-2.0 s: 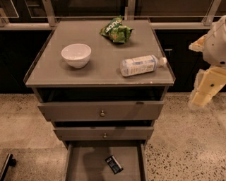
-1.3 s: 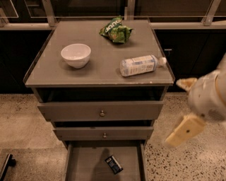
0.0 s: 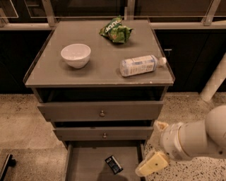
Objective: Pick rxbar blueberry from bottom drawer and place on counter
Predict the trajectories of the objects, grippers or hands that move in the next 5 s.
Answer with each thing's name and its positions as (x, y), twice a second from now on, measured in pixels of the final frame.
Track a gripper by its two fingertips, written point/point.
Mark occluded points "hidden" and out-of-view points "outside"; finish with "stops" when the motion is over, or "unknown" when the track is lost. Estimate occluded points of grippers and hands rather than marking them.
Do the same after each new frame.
robot gripper: (136, 173)/(155, 122) (137, 175)/(155, 128) (138, 177)/(155, 134) (135, 175)/(149, 137) (130, 174)/(143, 137) (128, 175)/(141, 138) (124, 172)/(138, 138) (122, 170)/(136, 138) (121, 170)/(136, 139) (117, 170)/(132, 141) (108, 173)/(120, 146)

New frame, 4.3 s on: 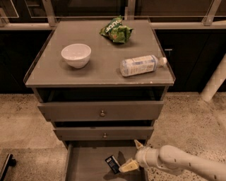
robot gripper: (120, 170)/(135, 140) (111, 172)/(124, 144) (108, 173)/(121, 147) (108, 173)/(121, 147) (107, 172)/(120, 146) (106, 172)/(119, 148) (105, 173)/(118, 149) (103, 175)/(116, 151) (102, 176)/(115, 152) stops

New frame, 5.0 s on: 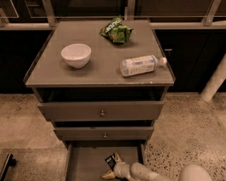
dark blue rxbar: (114, 164) (114, 164) (114, 164) (114, 164) (114, 164) (113, 165) (113, 166) (113, 167) (115, 165) (114, 164) (112, 159)
robot gripper: (101, 177)/(115, 153) (102, 175)/(115, 152) (101, 174)/(114, 152) (102, 174)/(114, 153) (104, 170)/(112, 155) (106, 166)/(111, 157) (105, 167)/(109, 158) (105, 169)/(109, 159) (107, 168)/(111, 156) (106, 167)/(109, 155) (104, 164)/(106, 151)

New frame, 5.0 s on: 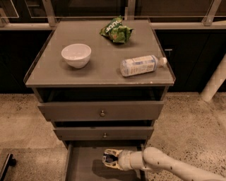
dark blue rxbar: (112, 159) (114, 149) (114, 144) (110, 141) (103, 130) (99, 119) (98, 115) (99, 100) (102, 81) (105, 63) (106, 54)
robot gripper: (104, 164)/(106, 151) (106, 154)/(106, 141) (106, 150)/(106, 136) (102, 147)/(100, 133) (97, 138)/(92, 123) (94, 129)/(87, 113) (93, 124)/(85, 108) (94, 110)/(85, 93) (97, 92)/(88, 76) (100, 75)/(91, 58) (100, 66)/(91, 49)

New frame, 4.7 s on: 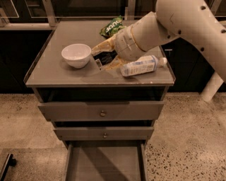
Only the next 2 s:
dark blue rxbar: (106, 57) (105, 53) (105, 48) (104, 50) (105, 52)
robot gripper: (101, 69)/(91, 52) (100, 64)/(91, 47) (99, 59)/(91, 42) (98, 60)/(91, 44) (98, 62)/(93, 46)

